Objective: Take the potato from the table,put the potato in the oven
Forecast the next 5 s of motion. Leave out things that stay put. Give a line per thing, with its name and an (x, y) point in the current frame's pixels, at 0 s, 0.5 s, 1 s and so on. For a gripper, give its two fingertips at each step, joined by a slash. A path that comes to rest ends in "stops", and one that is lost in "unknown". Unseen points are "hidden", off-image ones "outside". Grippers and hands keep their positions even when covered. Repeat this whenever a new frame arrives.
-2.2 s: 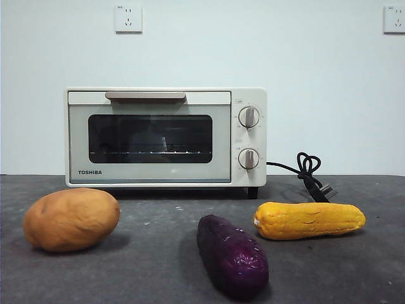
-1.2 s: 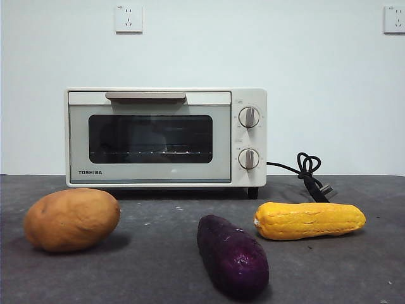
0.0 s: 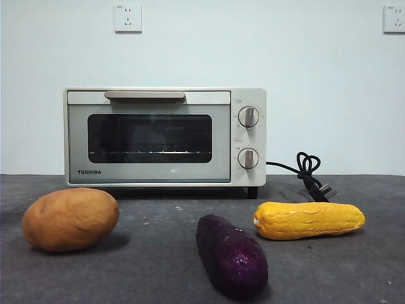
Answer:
oven door with glass window: (149, 137) (149, 137) (149, 137) (149, 137) (148, 137) (143, 141) (135, 164) (130, 188) (130, 192) stops
left gripper: outside (101, 35)/(98, 37) (123, 73)/(120, 75) (129, 89)/(127, 91) (136, 91)/(134, 93) (141, 105)/(138, 107) (130, 110)/(126, 113) (123, 99)/(120, 101) outside outside outside
right gripper: outside outside outside outside outside outside outside outside (72, 73)/(135, 106) (16, 193)/(91, 171) (33, 223)/(87, 196)

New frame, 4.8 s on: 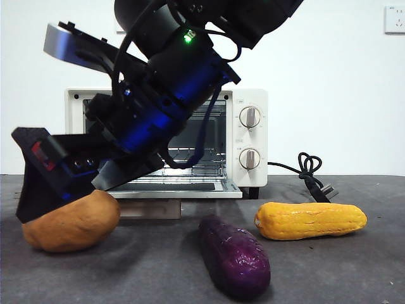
orange-brown potato: (72, 220) (68, 221) (75, 178) (187, 125) (189, 140) stops
left gripper: outside outside outside outside outside outside outside outside (11, 95)/(8, 98) (18, 179)/(15, 182) (35, 213)/(32, 216)
right gripper: (20, 220)/(94, 187) (48, 225)/(79, 206) (56, 177)/(89, 164) (174, 123)/(211, 120) (175, 138)/(212, 137) (172, 139)/(215, 141) (186, 107)/(232, 111) (232, 47)/(280, 55) (283, 0)/(327, 7) outside outside

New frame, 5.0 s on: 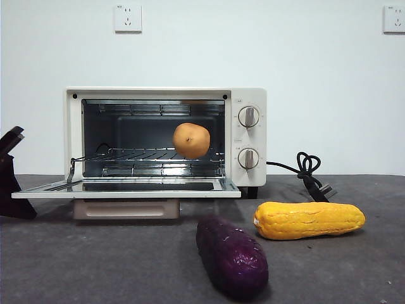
orange-brown potato: (192, 141) (193, 132) (193, 136) stops
oven door with glass window: (130, 192) (134, 160) (147, 141) (149, 137) stops
left gripper: (36, 215)/(33, 217) (52, 172)/(50, 175) (71, 111)/(68, 113) (73, 49)/(71, 51) outside outside outside outside outside outside outside

